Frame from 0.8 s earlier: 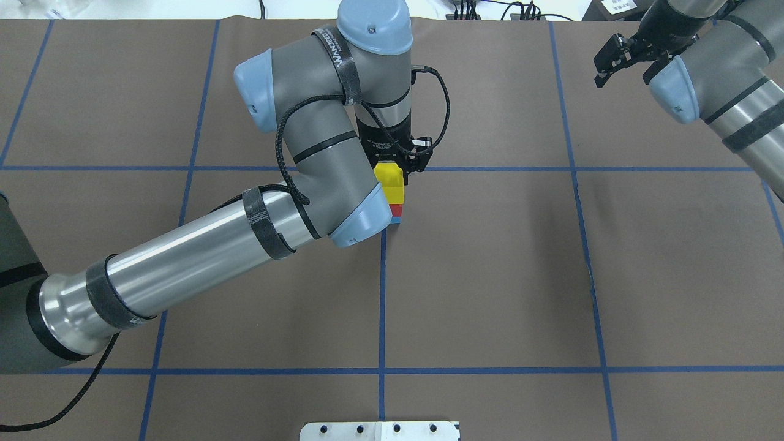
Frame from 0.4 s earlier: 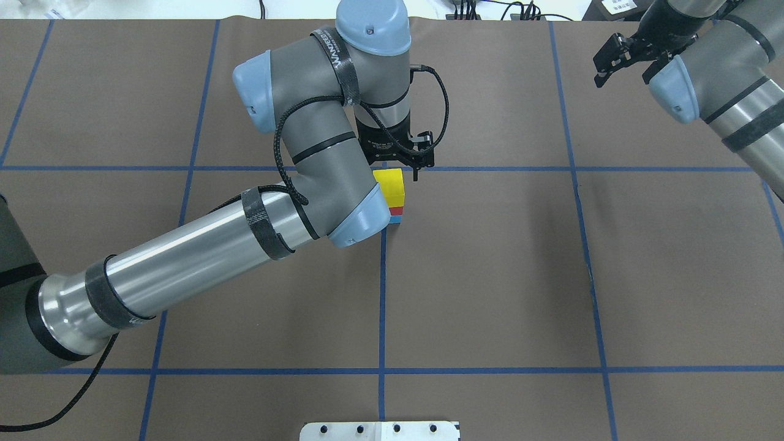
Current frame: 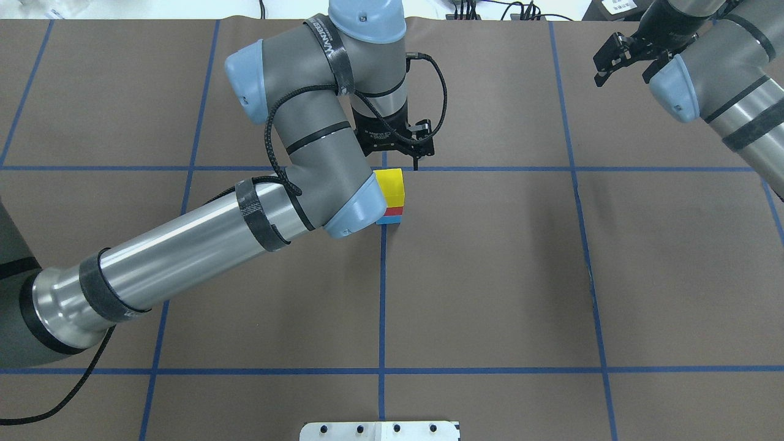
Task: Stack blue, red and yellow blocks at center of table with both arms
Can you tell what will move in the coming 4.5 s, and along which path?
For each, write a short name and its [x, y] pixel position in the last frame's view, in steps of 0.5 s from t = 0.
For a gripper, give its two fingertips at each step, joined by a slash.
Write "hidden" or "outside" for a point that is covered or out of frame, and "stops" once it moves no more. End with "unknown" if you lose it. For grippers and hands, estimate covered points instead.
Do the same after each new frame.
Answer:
robot's left gripper: [366, 170]/[416, 168] [314, 156]/[366, 152] [144, 134]/[198, 137] outside outside outside outside outside outside outside
robot's right gripper: [604, 84]/[649, 80] [617, 68]/[664, 64] [639, 72]/[688, 67] [692, 70]/[744, 66] [771, 73]/outside outside outside outside outside outside

